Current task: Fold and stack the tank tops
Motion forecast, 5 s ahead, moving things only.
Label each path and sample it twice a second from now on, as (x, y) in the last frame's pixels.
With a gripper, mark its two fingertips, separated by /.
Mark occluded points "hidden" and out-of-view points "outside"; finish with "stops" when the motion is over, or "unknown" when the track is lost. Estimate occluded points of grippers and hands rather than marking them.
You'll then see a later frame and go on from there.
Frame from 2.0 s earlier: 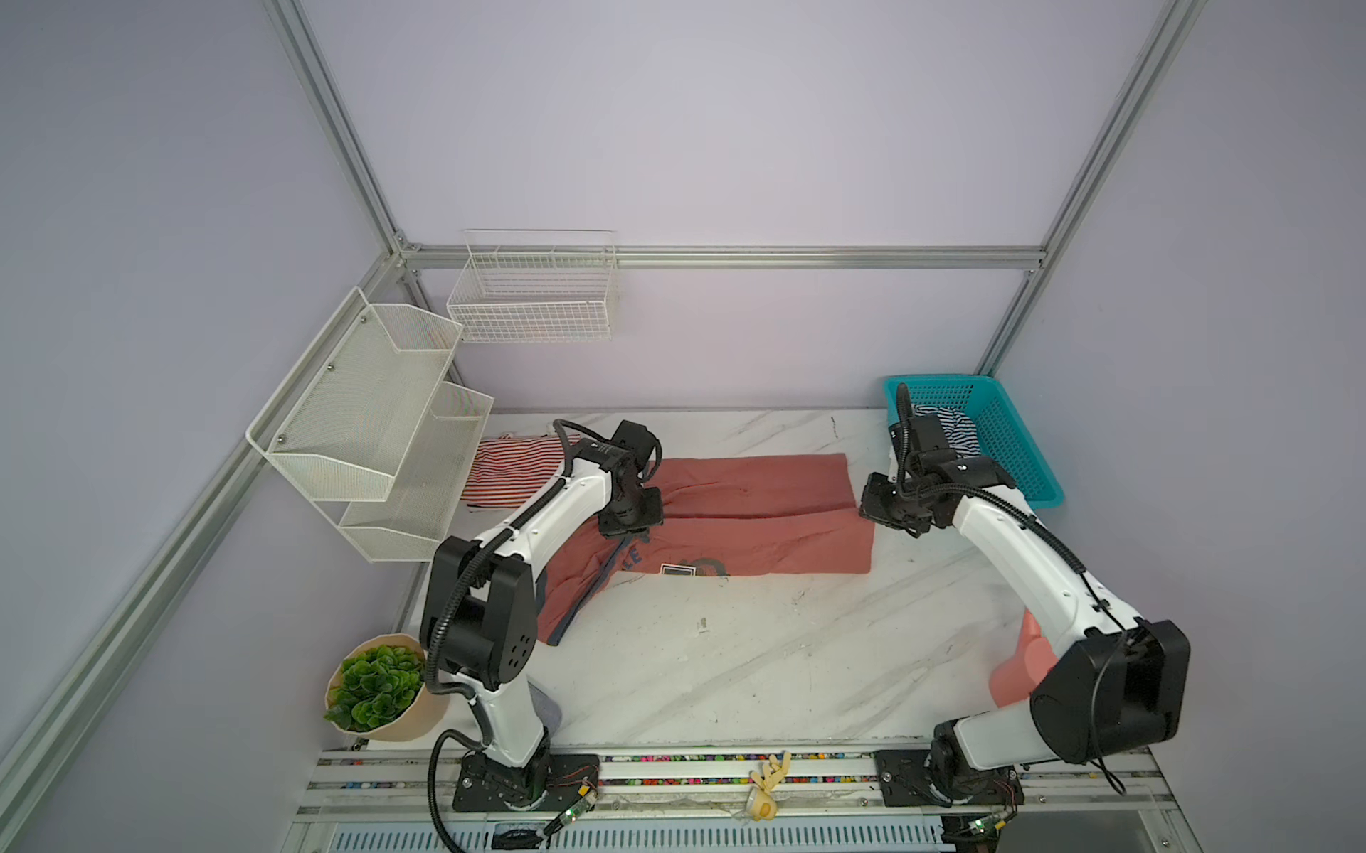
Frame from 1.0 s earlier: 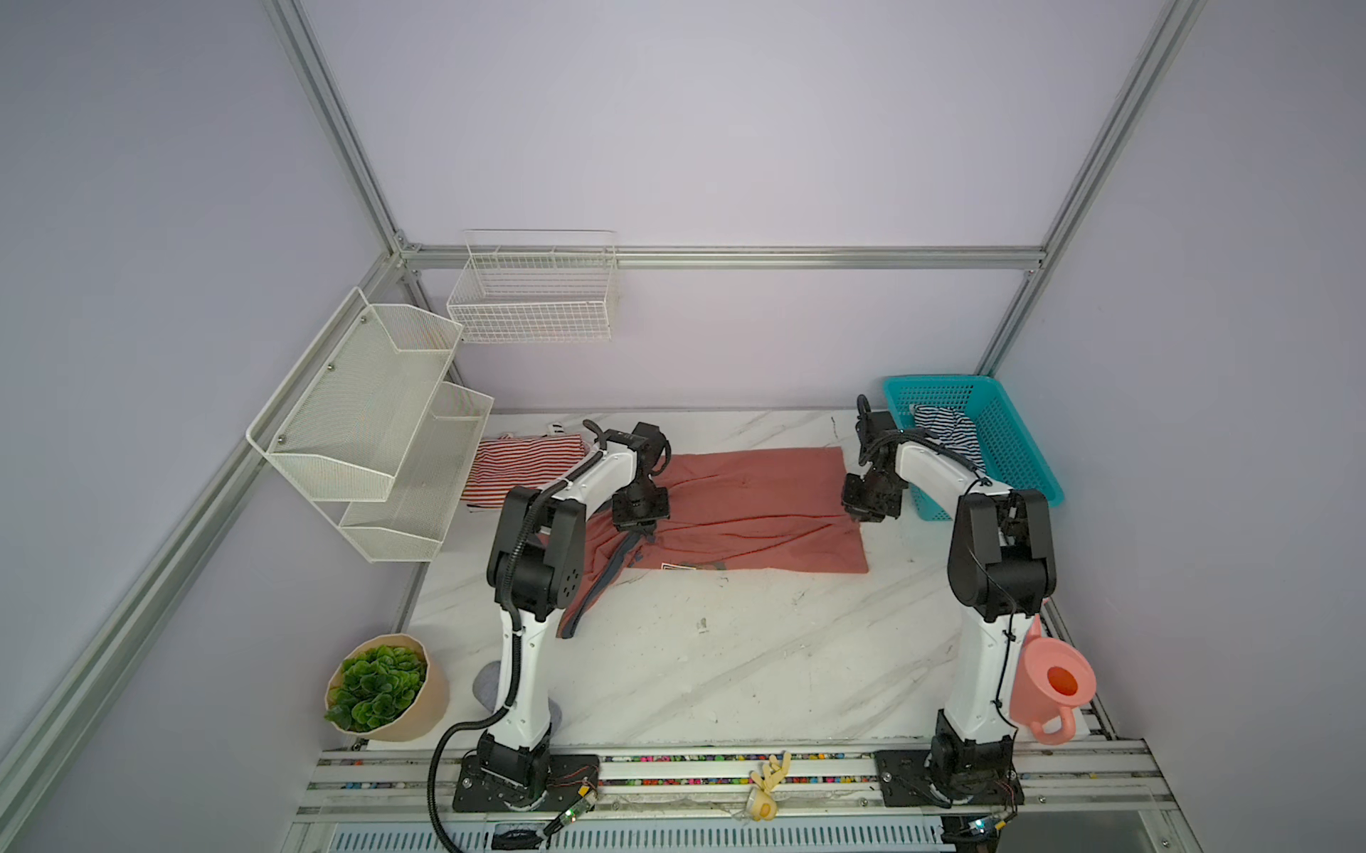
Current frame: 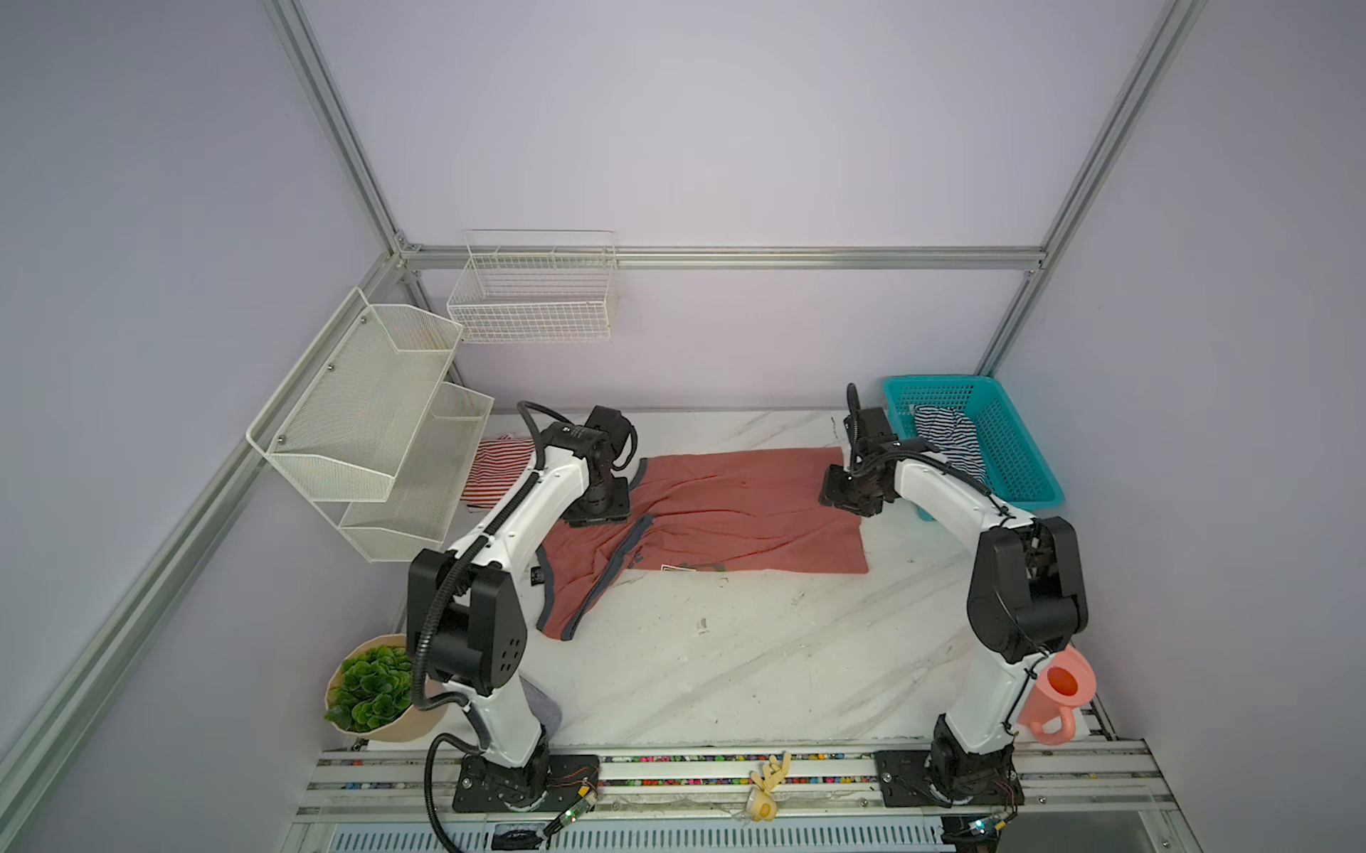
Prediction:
rust-red tank top with grey trim: (706, 520) (706, 520) (706, 520) (706, 520) (708, 520) (715, 518) (719, 518) (721, 520) (735, 522) stops
robot's left gripper: (591, 523)/(616, 520) (567, 626)/(599, 629) (560, 635)/(586, 635) (565, 629)/(579, 628) (570, 628)/(570, 628) (553, 581)/(553, 581) (539, 563)/(539, 563) (519, 570)/(525, 570) (540, 543)/(570, 544) (668, 542)/(688, 543) (663, 550)/(682, 548)
robot's right gripper: (819, 499)/(841, 505) (791, 526)/(811, 530) (789, 524)/(809, 528) (788, 523)/(807, 527) (791, 529)/(809, 533) (795, 530)/(810, 533) (802, 529)/(817, 532) (814, 530)/(829, 534) (825, 535)/(848, 541) (837, 520)/(851, 523) (847, 569)/(859, 572)

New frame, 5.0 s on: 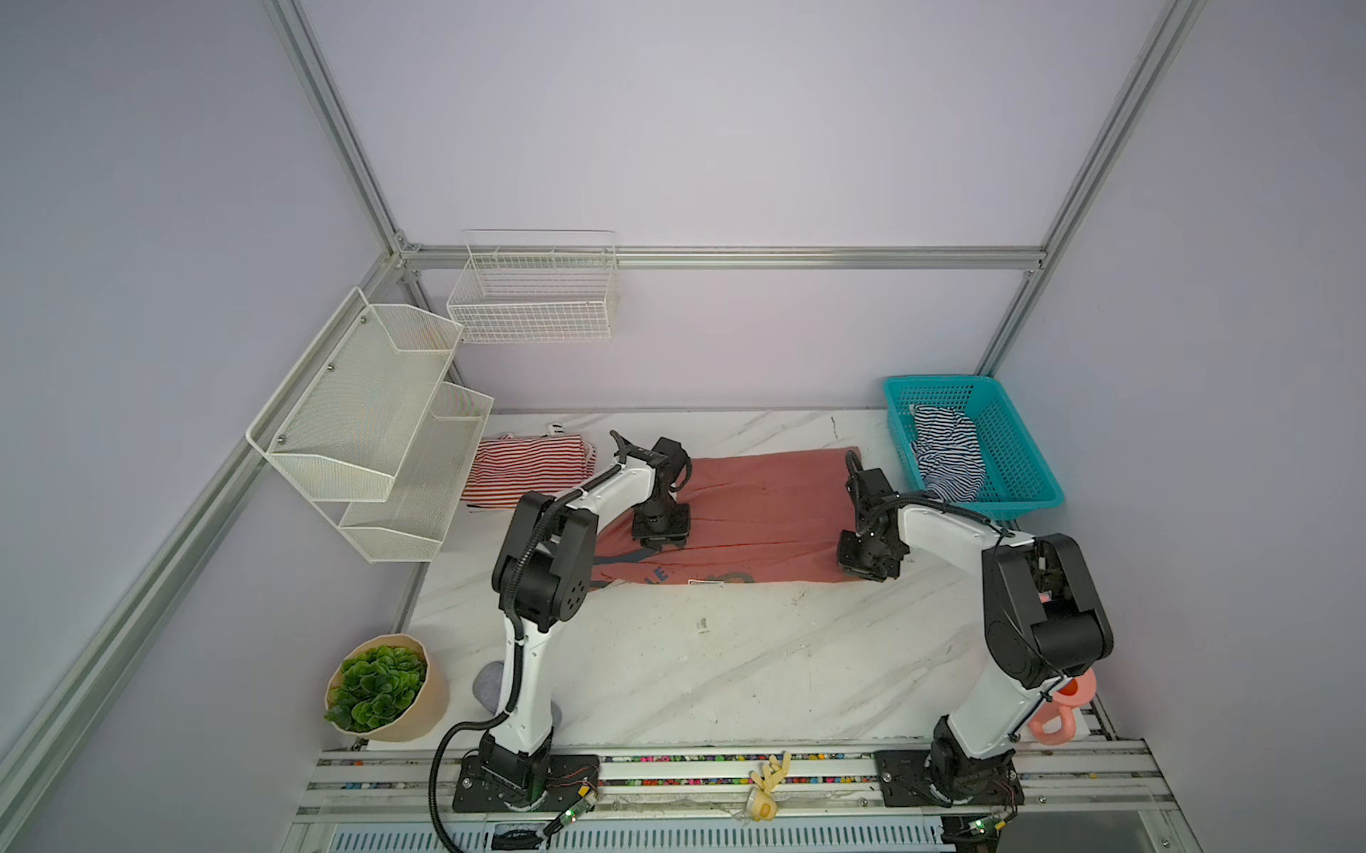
robot's left gripper: (663, 550)/(681, 549) (649, 572)/(671, 571) (617, 531)/(640, 530) (597, 545)/(615, 543) (593, 544)/(611, 542) (592, 537)/(615, 534) (651, 426)/(675, 422) (667, 463)/(689, 459) (662, 458)/(684, 455) (659, 464)/(679, 462) (659, 471)/(675, 470)
robot's right gripper: (848, 571)/(860, 575) (856, 594)/(870, 599) (856, 557)/(871, 562) (728, 548)/(741, 549) (705, 577)/(717, 577) (687, 580)/(704, 579) (800, 467)/(825, 474) (834, 465)/(861, 474) (855, 472)/(882, 482) (856, 475)/(877, 483) (858, 477)/(870, 482)

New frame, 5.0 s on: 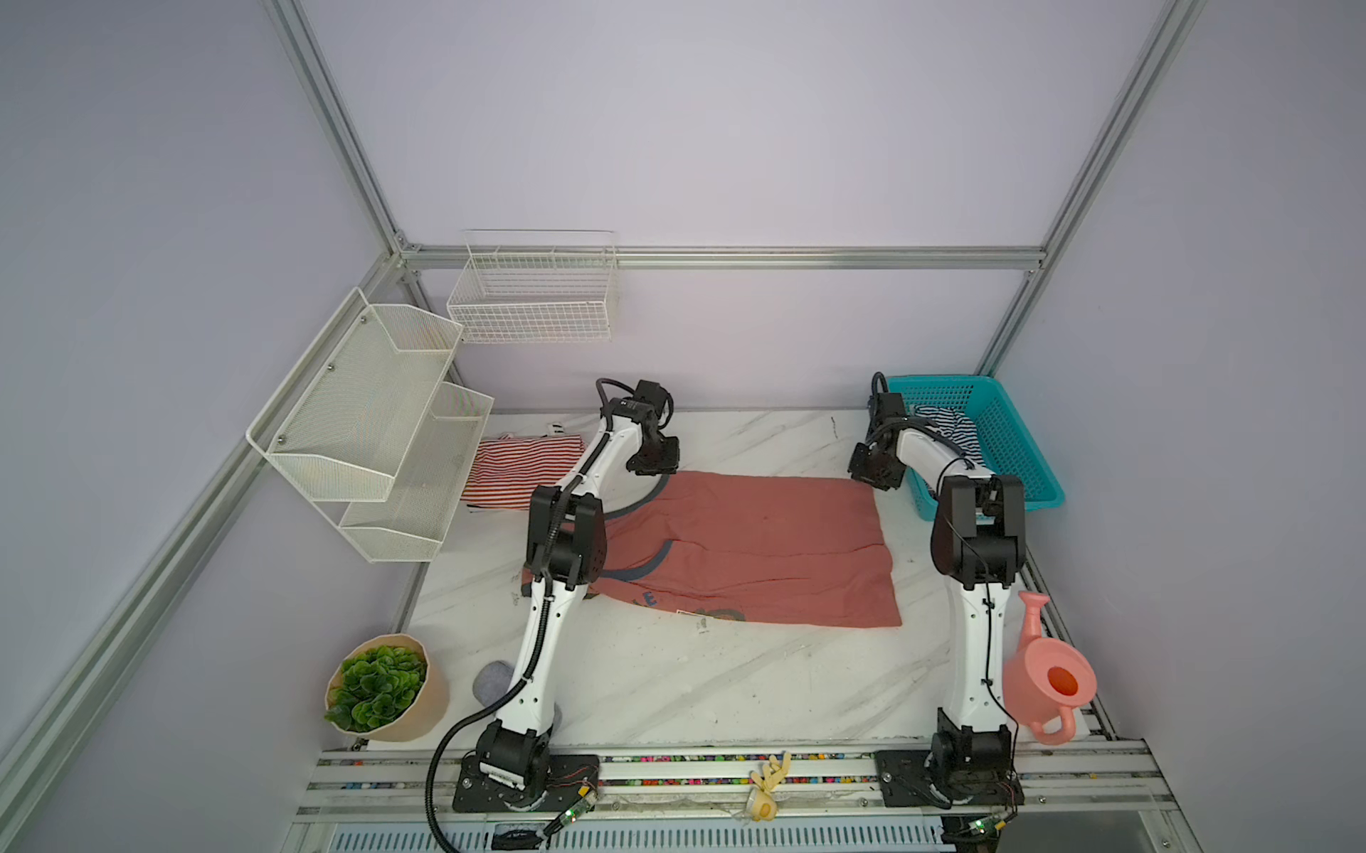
robot's left gripper: (659, 470)/(676, 469) (658, 474)/(677, 473) (672, 472)/(676, 471) (675, 472)/(675, 472) (672, 474)/(672, 474) (668, 489)/(669, 489) (659, 528)/(659, 528) (643, 546)/(656, 547) (607, 517)/(624, 517) (609, 521)/(623, 519) (652, 549)/(665, 549)
robot's right gripper: (858, 477)/(870, 482) (859, 479)/(867, 482) (861, 479)/(861, 479) (864, 483)/(864, 483) (875, 475)/(876, 476) (883, 504)/(883, 504) (884, 535)/(885, 536) (885, 549)/(899, 555) (879, 519)/(894, 525) (801, 538)/(813, 541) (812, 545)/(823, 548)

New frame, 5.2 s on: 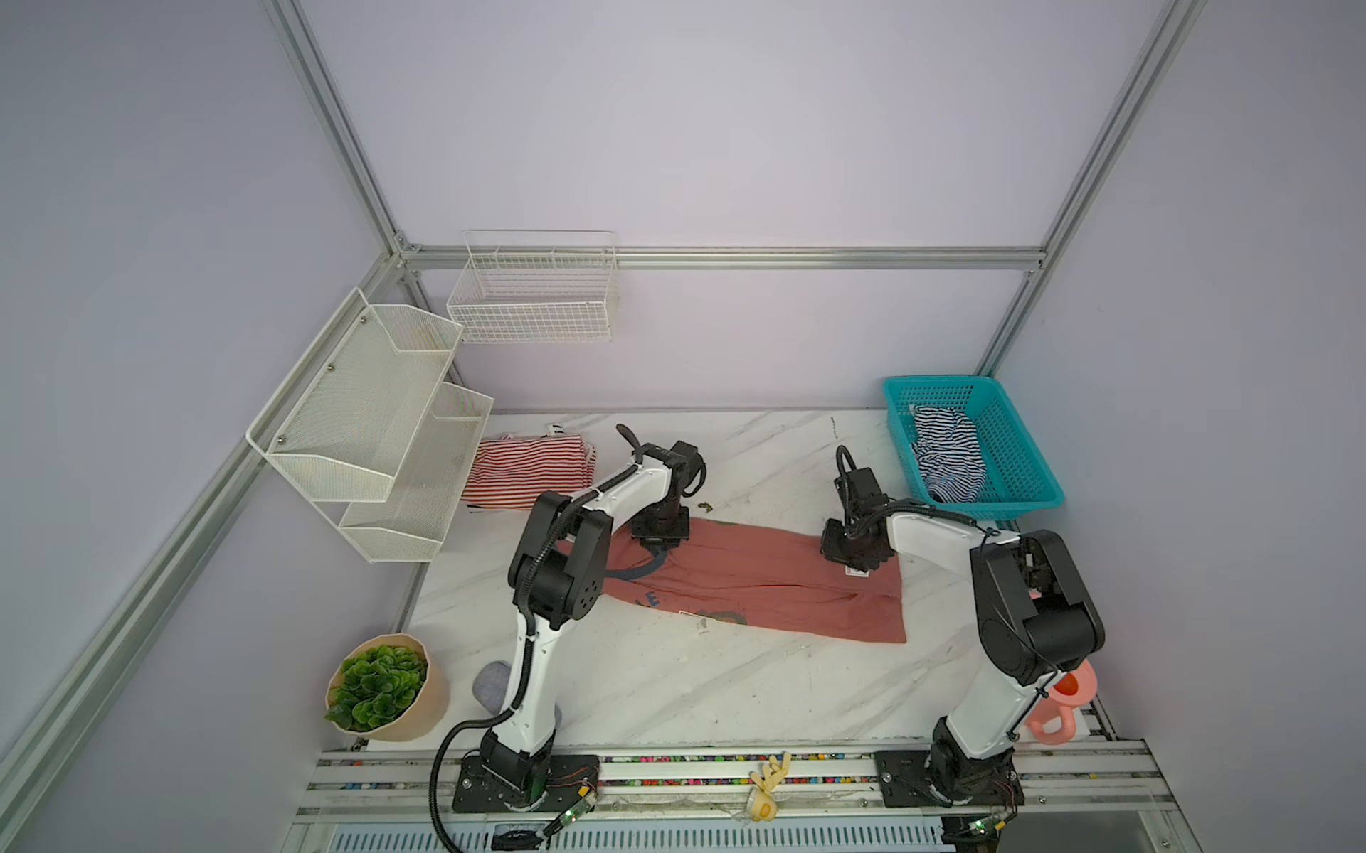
rust-red tank top with grey trim: (743, 576) (777, 578) (751, 576) (735, 573) (732, 576) (732, 576) (732, 576) (732, 576) (732, 576) (732, 574) (730, 537)
robot's left gripper: (655, 548)/(669, 548) (702, 513)/(714, 514) (726, 488)/(738, 490) (761, 477)/(773, 478) (735, 416)/(762, 418) (648, 590)/(677, 591) (659, 683)/(693, 686) (665, 707)/(696, 708) (685, 717)/(687, 717) (683, 708)/(683, 708) (676, 645)/(676, 645)
robot's right gripper: (832, 555)/(842, 559) (847, 586)/(857, 589) (794, 629)/(806, 631) (751, 660)/(766, 662) (736, 625)/(759, 630) (780, 672)/(810, 677) (781, 700)/(810, 706) (780, 712)/(805, 716) (789, 715)/(789, 715) (789, 703)/(789, 703) (784, 637)/(785, 637)

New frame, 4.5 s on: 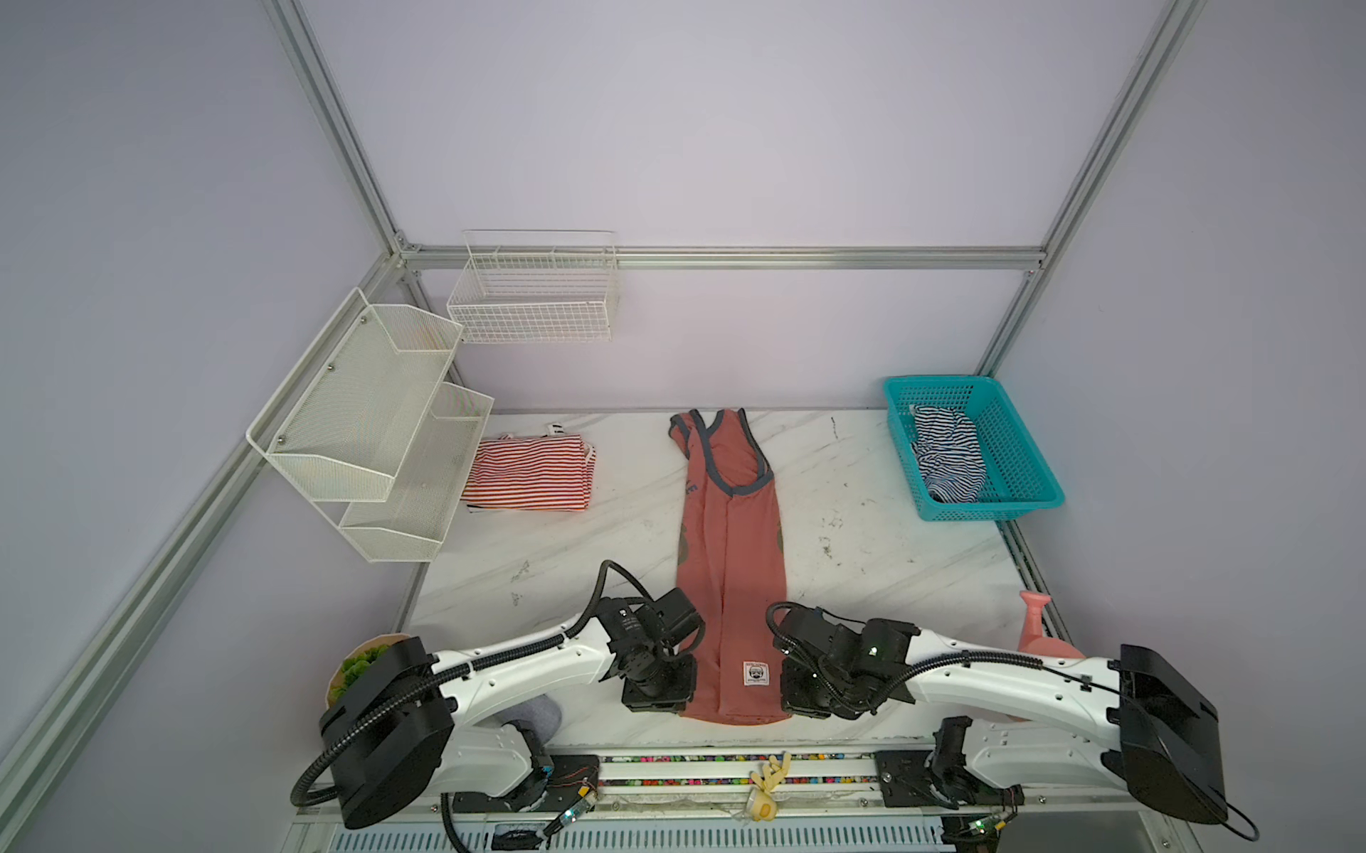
rust-red tank top with grey trim: (732, 574) (730, 537) (730, 518) (731, 504) (733, 499) (734, 497) (734, 497) (734, 497) (731, 505) (728, 537) (729, 563)
robot's left gripper: (683, 708)/(683, 708) (676, 645)/(676, 645) (684, 563)/(684, 563) (688, 525)/(688, 525) (679, 493)/(695, 488) (657, 484)/(674, 476) (675, 584)/(695, 578) (684, 584)/(701, 578) (696, 585)/(697, 585) (691, 647)/(692, 647) (674, 648)/(674, 648)
robot's right gripper: (789, 703)/(789, 703) (784, 637)/(785, 637) (787, 555)/(788, 555) (776, 517)/(777, 517) (770, 494)/(787, 499) (791, 493)/(810, 502) (785, 564)/(810, 573) (774, 575)/(795, 582) (781, 583)/(782, 583) (784, 624)/(785, 624) (781, 623)/(782, 623)

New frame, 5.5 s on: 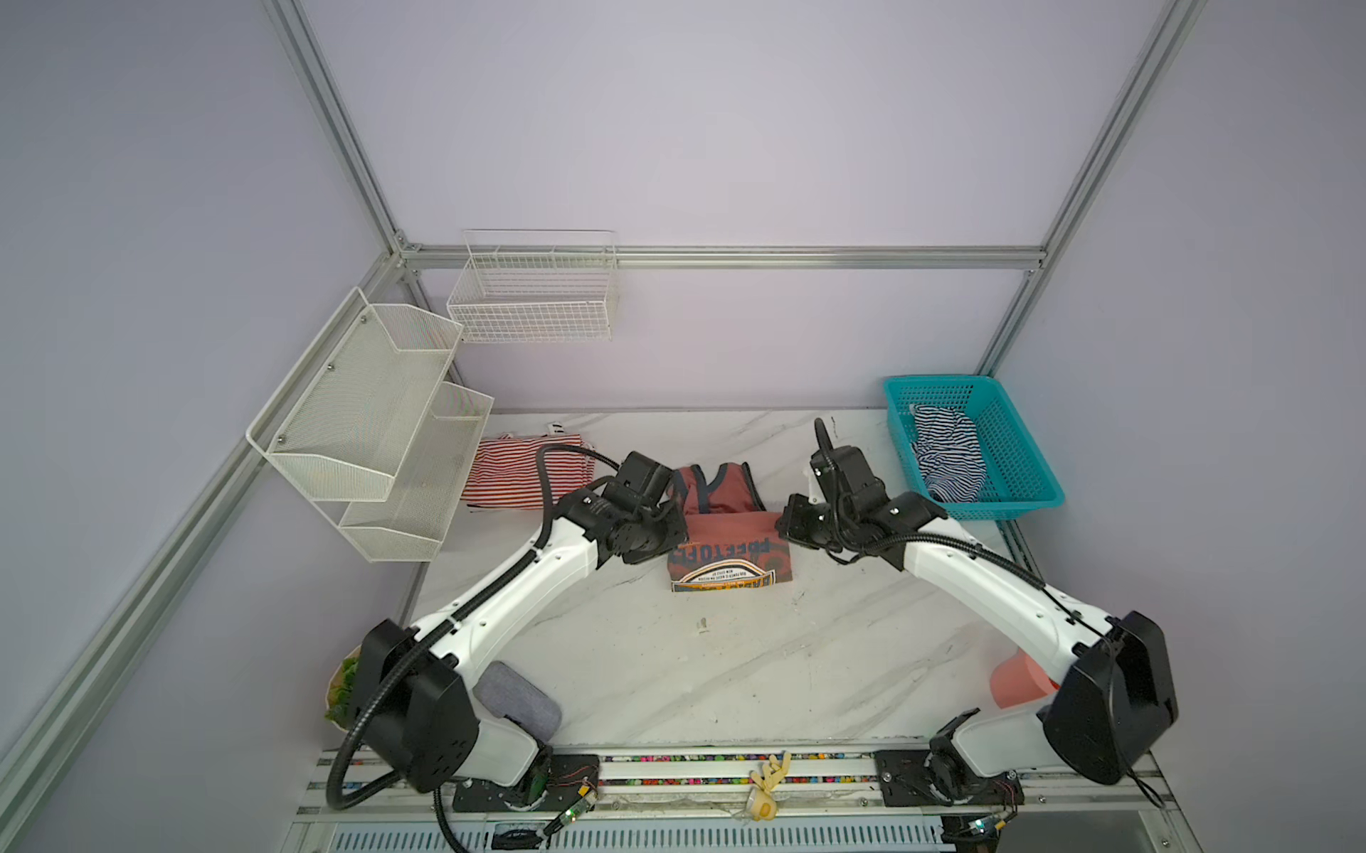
rust-red tank top with grey trim: (726, 529) (725, 508) (721, 498) (719, 497) (719, 497) (721, 495) (720, 496) (685, 482) (650, 472) (618, 465) (585, 458)
robot's left gripper: (676, 535)/(676, 535) (678, 475)/(678, 475) (642, 462)/(668, 447) (661, 498)/(689, 483) (666, 518)/(694, 501) (691, 506)/(711, 492) (700, 500)/(702, 499) (674, 463)/(675, 463) (623, 459)/(624, 460) (601, 440)/(603, 441) (575, 425)/(576, 426)
robot's right gripper: (779, 524)/(780, 524) (764, 462)/(765, 462) (752, 441)/(771, 451) (755, 474)/(776, 484) (749, 489)/(767, 497) (722, 505)/(736, 512) (722, 504)/(736, 512) (756, 499)/(776, 511) stops

